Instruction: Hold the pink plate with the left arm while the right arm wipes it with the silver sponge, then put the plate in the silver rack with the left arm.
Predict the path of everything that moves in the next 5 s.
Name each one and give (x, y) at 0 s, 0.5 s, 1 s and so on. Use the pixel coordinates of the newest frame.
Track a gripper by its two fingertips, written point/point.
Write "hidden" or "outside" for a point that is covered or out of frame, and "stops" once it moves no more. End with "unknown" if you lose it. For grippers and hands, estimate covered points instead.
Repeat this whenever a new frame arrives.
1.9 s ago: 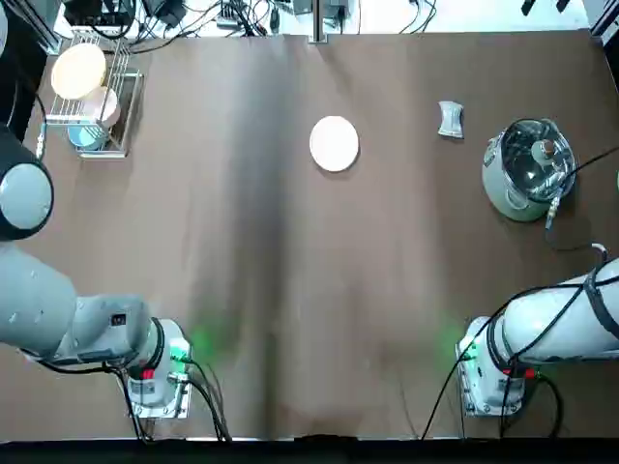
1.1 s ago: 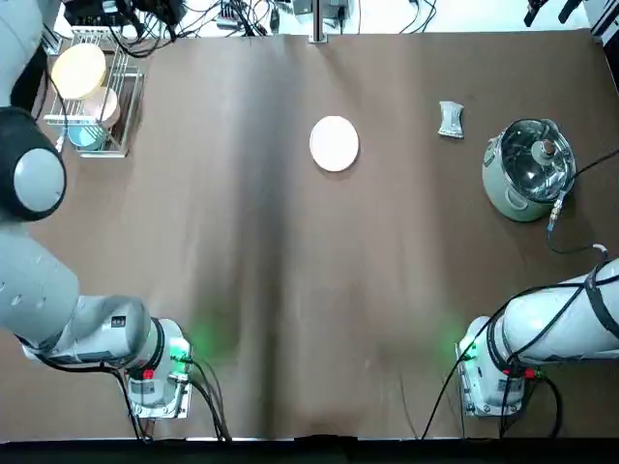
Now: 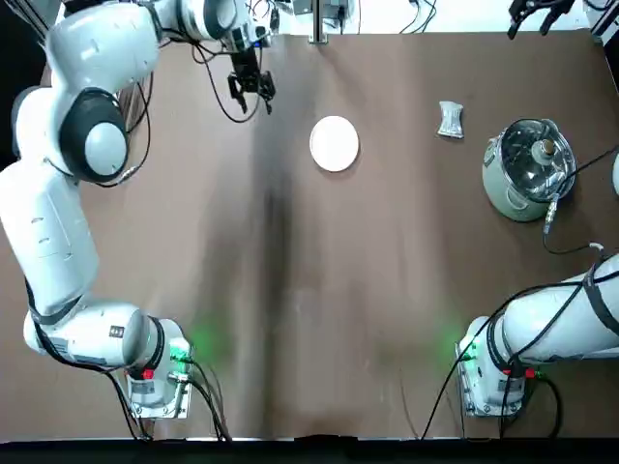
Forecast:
silver sponge: (451, 119) (451, 119) (451, 119) (451, 119) (451, 119) (451, 119) (452, 120) (450, 120) (445, 118) (414, 114) (380, 121)
left gripper: (245, 112)/(270, 114) (275, 125)/(299, 122) (284, 124)/(307, 119) (290, 130)/(313, 124) (296, 140)/(318, 135) (298, 141)/(317, 137) (301, 142)/(315, 139) (307, 143)/(315, 140) (311, 145)/(315, 143) stops
right gripper: (511, 38)/(543, 35) (478, 83)/(505, 79) (458, 98)/(483, 99) (446, 107)/(470, 112) (440, 115)/(462, 122) (442, 115)/(461, 122) (445, 115)/(459, 123) (446, 114)/(456, 121) (441, 112)/(451, 118) (410, 107)/(420, 112) (377, 112)/(386, 118)

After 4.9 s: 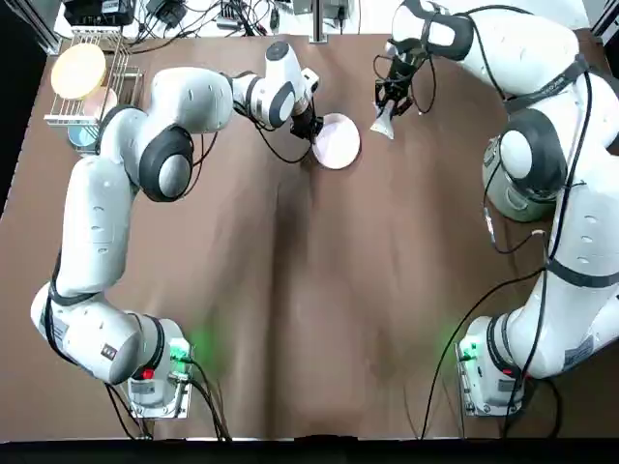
silver sponge: (384, 120) (350, 126) (343, 133) (338, 141) (335, 147) (339, 140) (338, 134) (335, 140) (334, 146) (342, 139) (366, 120)
right gripper: (381, 111)/(391, 117) (347, 118)/(355, 124) (340, 126)/(349, 132) (335, 134)/(344, 139) (332, 141)/(341, 146) (335, 134)/(344, 139) (334, 129)/(343, 133) (331, 134)/(342, 139) (331, 138)/(341, 145) (339, 130)/(349, 137) (362, 112)/(371, 120)

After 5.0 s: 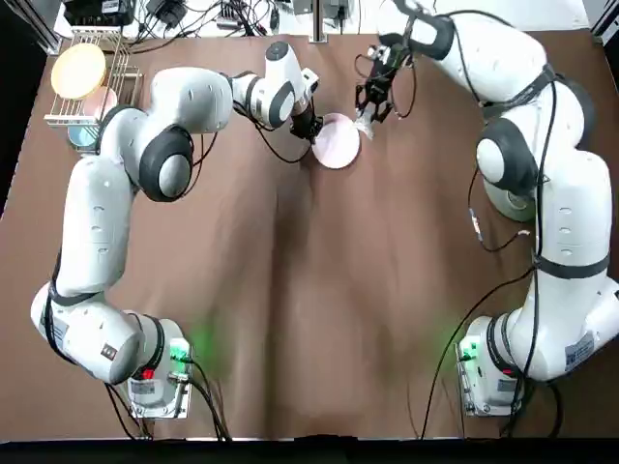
pink plate: (336, 141) (336, 141) (336, 141) (336, 141) (336, 139) (332, 134) (308, 113) (258, 78) (209, 54) (146, 38) (107, 40)
silver sponge: (366, 120) (419, 114) (451, 116) (452, 127) (454, 136) (453, 143) stops
left gripper: (312, 144)/(316, 142) (308, 144)/(319, 140) (304, 143)/(320, 137) (305, 142)/(320, 136) (309, 141)/(317, 138) (307, 136)/(311, 133) (282, 112)/(286, 108) (229, 75)/(233, 71) (179, 52)/(183, 49) (114, 41)/(118, 37) (75, 47)/(79, 43)
right gripper: (362, 112)/(371, 120) (416, 106)/(426, 113) (448, 108)/(459, 115) (448, 120)/(459, 126) (449, 128)/(461, 133) (445, 134)/(464, 140) (447, 116)/(472, 122) (477, 38)/(508, 44) outside outside outside

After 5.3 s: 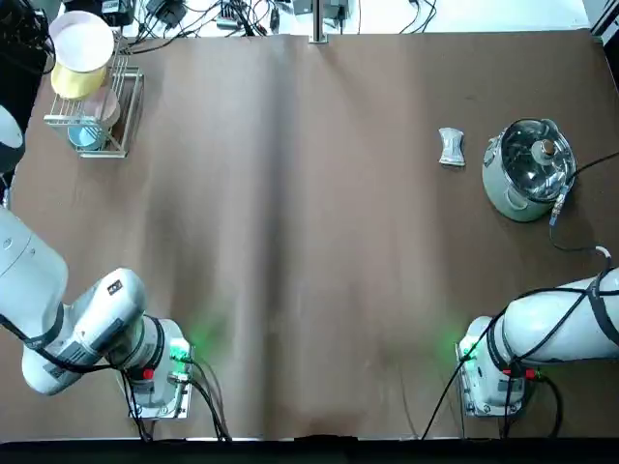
pink plate: (80, 42) (62, 44) (60, 48) (61, 56) (67, 62) (73, 68) stops
left gripper: (49, 51)/(53, 47) (32, 56)/(36, 52) (30, 60)/(34, 56) (31, 67)/(35, 63) (35, 74)/(40, 68) (40, 80)/(46, 73) (41, 85)/(50, 71) (45, 63)/(63, 46) (62, 36)/(85, 23) (83, 17)/(108, 9) (97, 17)/(125, 13)

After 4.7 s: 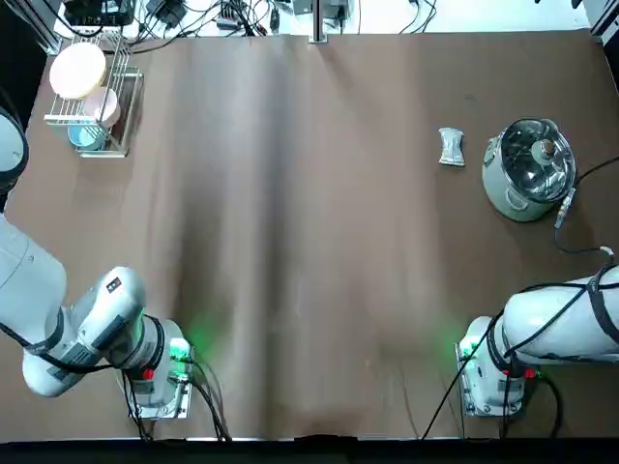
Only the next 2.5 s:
left gripper: (88, 15)/(115, 9) (105, 18)/(134, 17) (115, 20)/(144, 22) (119, 19)/(149, 23) (118, 14)/(148, 17) (118, 14)/(148, 17)

